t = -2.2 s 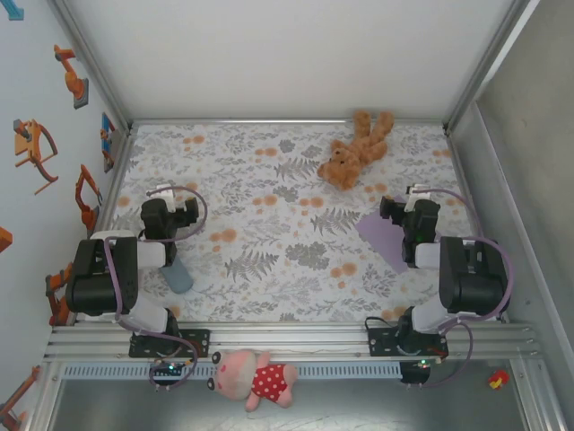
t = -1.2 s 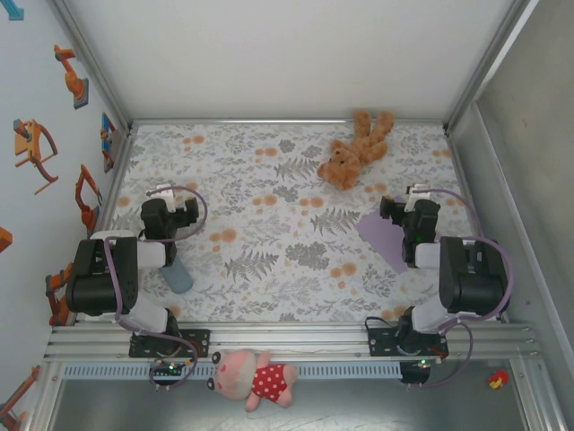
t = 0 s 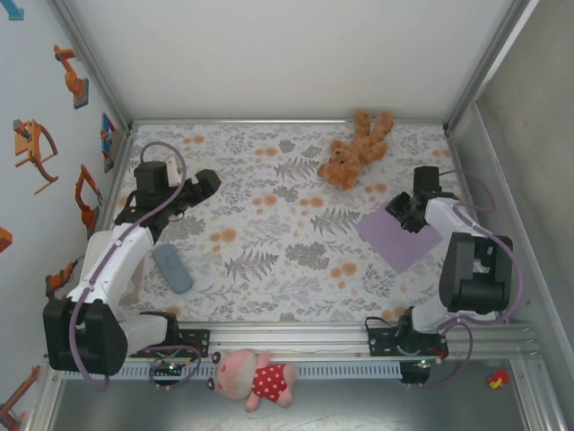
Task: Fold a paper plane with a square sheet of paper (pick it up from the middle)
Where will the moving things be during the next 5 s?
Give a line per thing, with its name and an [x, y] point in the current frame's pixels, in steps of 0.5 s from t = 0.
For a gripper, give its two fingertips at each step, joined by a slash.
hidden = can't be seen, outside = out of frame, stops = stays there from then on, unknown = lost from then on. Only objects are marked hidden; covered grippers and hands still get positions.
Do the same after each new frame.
purple square sheet of paper: [398, 234] [365, 233] [332, 232] [308, 232] [297, 235] [286, 237] [282, 236] [279, 231] [278, 228] [277, 226] [273, 227]
robot's left gripper: [195, 191]/[217, 180] [216, 204]/[235, 193] [224, 209]/[240, 199] [228, 212]/[239, 205] [252, 225]/[257, 223] [263, 231]/[264, 230] [264, 231]/[265, 231] [265, 231]/[269, 229] [266, 228]/[274, 219] [266, 226]/[279, 213] [263, 230]/[276, 221]
robot's right gripper: [391, 211]/[402, 221] [388, 217]/[398, 226] [357, 216]/[367, 224] [273, 227]/[281, 230] [303, 217]/[308, 220] [308, 235]/[312, 237] [303, 233]/[307, 235] [294, 228]/[297, 230] [289, 224]/[292, 226] [286, 223]/[289, 225] [281, 224]/[283, 225]

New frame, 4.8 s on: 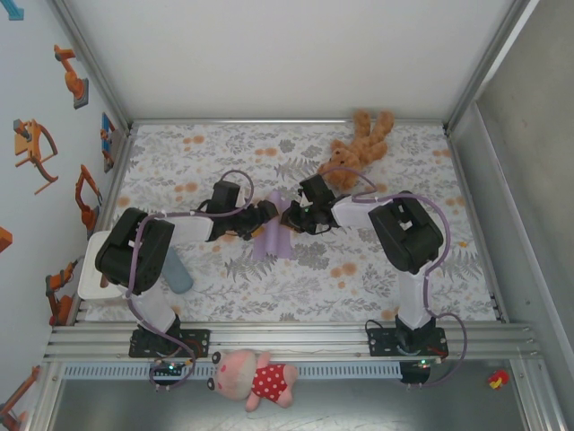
purple square sheet of paper: [274, 226] [270, 222] [268, 206] [268, 189] [266, 189] [266, 198] [296, 194] [286, 216] [279, 229] [279, 232] [279, 234]
robot's left gripper: [264, 228]/[279, 216] [265, 227]/[273, 222] [260, 200]/[265, 197] [262, 187]/[265, 183] [256, 188]/[259, 184] [246, 199]/[256, 187] [225, 200]/[241, 186] [233, 222]/[251, 207] [253, 235]/[270, 224] [263, 234]/[275, 228] [261, 236]/[271, 232]
robot's right gripper: [281, 223]/[284, 225] [283, 224]/[285, 226] [290, 193]/[300, 201] [276, 185]/[281, 194] [276, 184]/[278, 187] [280, 188]/[280, 188] [302, 176]/[302, 176] [278, 211]/[278, 211] [282, 220]/[282, 221] [282, 224]/[282, 224] [293, 223]/[300, 227]

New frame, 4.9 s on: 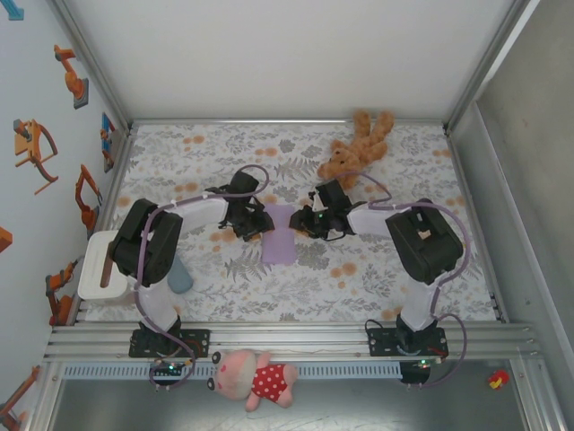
robot's right gripper: [289, 226]/[295, 229] [300, 222]/[307, 225] [299, 225]/[306, 228] [299, 225]/[306, 228] [295, 227]/[301, 230] [287, 230]/[290, 231] [284, 230]/[286, 231] [285, 228]/[287, 229] [287, 225]/[288, 226] [285, 227]/[287, 228] [284, 230]/[285, 231]

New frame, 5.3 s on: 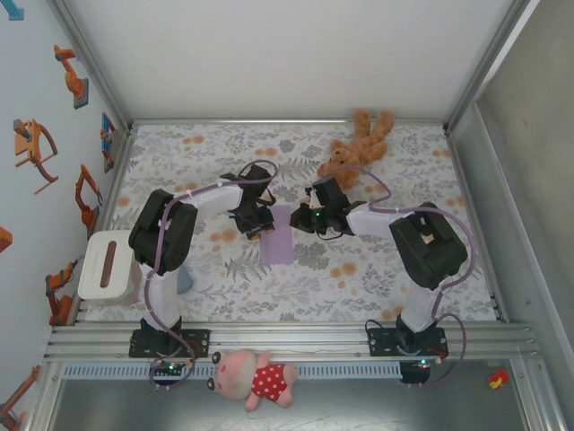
robot's left gripper: [260, 239]/[269, 235] [261, 239]/[269, 236] [261, 239]/[269, 235] [260, 238]/[269, 235] [260, 238]/[269, 234] [248, 232]/[259, 228] [269, 225]/[273, 223] [276, 231]/[278, 230] [269, 233]/[271, 232] [257, 225]/[259, 223] [269, 222]/[271, 221]
robot's right gripper: [290, 223]/[291, 223] [304, 215]/[305, 215] [288, 224]/[289, 225] [286, 231]/[286, 231] stops

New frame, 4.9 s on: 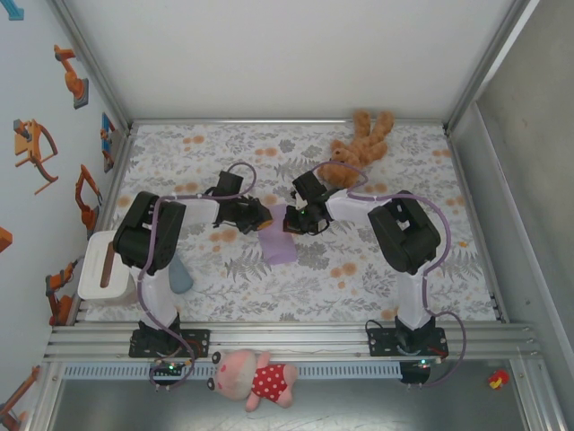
robot's left gripper: [271, 222]/[273, 221] [245, 211]/[246, 210] [271, 216]/[272, 215] [254, 203]/[256, 202] [257, 205]/[258, 204] [269, 232]/[270, 232] [272, 240]/[273, 240] [268, 249]/[269, 248] [256, 270]/[257, 269] [271, 248]/[272, 248] [267, 261]/[267, 261]

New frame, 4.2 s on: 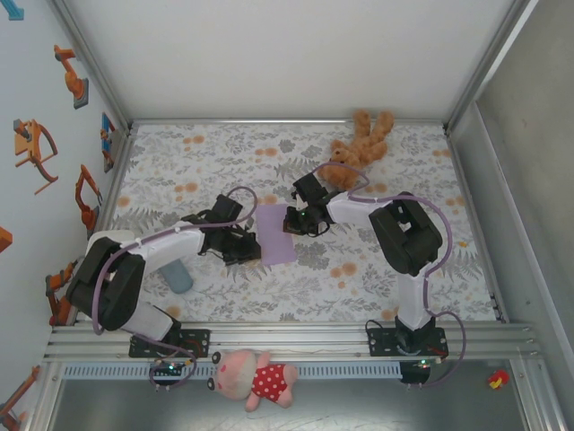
robot's left gripper: [259, 258]/[260, 258] [269, 256]/[270, 256] [258, 269]/[259, 269] [268, 232]/[269, 231] [269, 242]/[269, 242] [259, 232]/[260, 231] [266, 218]/[267, 217] [256, 205]/[257, 204] [257, 202]/[259, 200] [260, 208]/[262, 207] [248, 202]/[252, 200]

